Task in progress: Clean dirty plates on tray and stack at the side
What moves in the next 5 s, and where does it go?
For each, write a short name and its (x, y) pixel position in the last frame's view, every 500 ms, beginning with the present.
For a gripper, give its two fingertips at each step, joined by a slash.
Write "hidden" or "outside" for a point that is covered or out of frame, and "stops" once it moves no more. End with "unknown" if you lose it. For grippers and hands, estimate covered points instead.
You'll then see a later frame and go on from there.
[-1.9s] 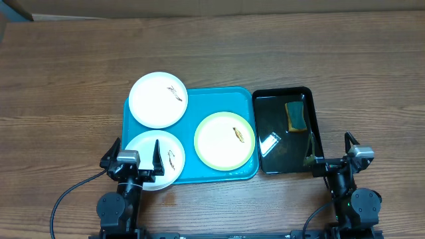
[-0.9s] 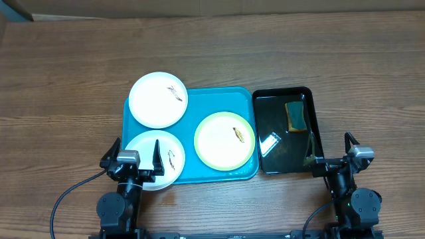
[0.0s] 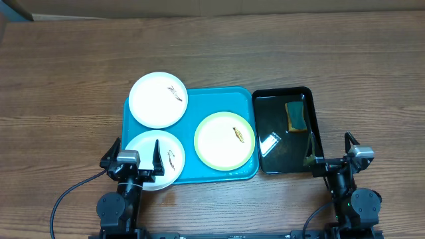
robot's left gripper: (120, 139)/(156, 141) (118, 139)/(154, 141) (126, 139)/(161, 142) (125, 122)/(163, 128) (157, 120)/(169, 117) (186, 130)/(202, 129) (190, 131)/(209, 131) (184, 140)/(202, 138) (183, 149)/(201, 146) (189, 147)/(204, 144) (192, 149)/(205, 146)
robot's right gripper: (312, 135)/(346, 134) (312, 135)/(346, 134) (304, 139)/(337, 135) (320, 125)/(358, 122) (294, 98)/(325, 102) (291, 112)/(314, 118) (287, 111)/(308, 115) (287, 113)/(310, 118) stops

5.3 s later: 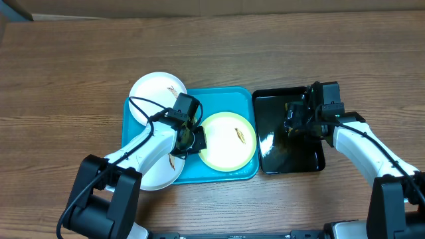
yellow-green plate: (226, 141) (216, 135) stops
robot's left gripper: (198, 148)/(198, 148) (183, 134)/(188, 134) (186, 137)/(202, 137) (186, 139)/(205, 139) stops
robot's right gripper: (287, 115)/(310, 120) (284, 117)/(305, 120) (280, 119)/(301, 119) (285, 124)/(301, 124) (284, 126)/(303, 126) (280, 110)/(301, 110) (275, 109)/(295, 110) (273, 105)/(295, 106) (278, 108)/(292, 108) (279, 106)/(295, 108) (282, 118)/(300, 120)

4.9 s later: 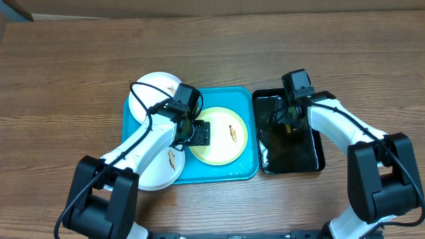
yellow-green plate: (218, 136) (218, 136) (218, 136) (219, 136) (224, 137) (226, 136) (225, 133) (222, 133) (219, 135) stops
green and yellow sponge: (292, 119) (291, 120) (291, 120) (291, 120) (292, 120) (294, 115) (293, 113) (291, 114) (289, 117) (287, 118) (281, 117)
robot's left gripper: (184, 139)/(207, 139) (184, 139)/(207, 139) (186, 138)/(206, 137) (191, 139)/(203, 138) (197, 136)/(198, 136) (199, 137)/(199, 137) (198, 136)/(198, 136) (194, 136)/(194, 136) (189, 139)/(189, 139) stops
robot's right gripper: (280, 114)/(300, 117) (287, 121)/(296, 122) (282, 109)/(303, 112) (283, 109)/(299, 111) (290, 114)/(290, 114) (293, 103)/(294, 103) (291, 101)/(291, 101) (294, 100)/(294, 100) (288, 106)/(288, 106) (286, 109)/(286, 109) (279, 109)/(279, 109)

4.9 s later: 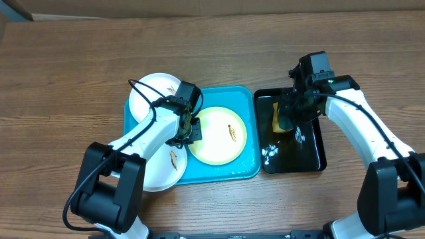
green and yellow sponge: (283, 118) (272, 117) (238, 124) (234, 128) (233, 128) (232, 129) (231, 129) (230, 129) (227, 126) (227, 130) (227, 133)
robot's right gripper: (280, 109)/(280, 109) (267, 109)/(267, 109) (235, 116)/(235, 116) (224, 119)/(236, 117) (223, 122)/(238, 120) (225, 127)/(236, 125) (231, 128)/(234, 127) (235, 128)/(235, 128) (224, 126)/(224, 126) (216, 127)/(216, 127) (229, 128)/(229, 128)

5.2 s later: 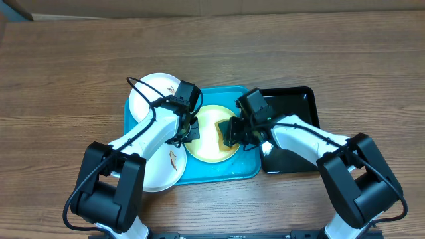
yellow-green plate: (212, 133) (212, 133) (213, 133) (213, 133) (214, 133) (215, 133) (216, 133) (217, 133) (218, 132) (224, 117) (232, 99)
green and yellow sponge: (226, 135) (222, 135) (222, 122) (255, 120) (290, 118) (300, 115) stops
robot's left gripper: (183, 137)/(185, 137) (183, 137)/(185, 137) (183, 137)/(185, 137) (183, 137)/(185, 137) (184, 135)/(187, 135) (185, 135)/(189, 135) (181, 136)/(194, 134) (182, 136)/(193, 134) (184, 135)/(194, 134) (191, 126)/(191, 126) (194, 100)/(194, 100)
robot's right gripper: (228, 137)/(228, 137) (223, 137)/(223, 137) (212, 124)/(212, 124) (256, 109)/(256, 109) (297, 118)/(297, 118) (303, 113)/(303, 113) (291, 117)/(311, 118) (290, 117)/(311, 119) (286, 118)/(315, 119) (289, 99)/(321, 103) (312, 100)/(341, 113)

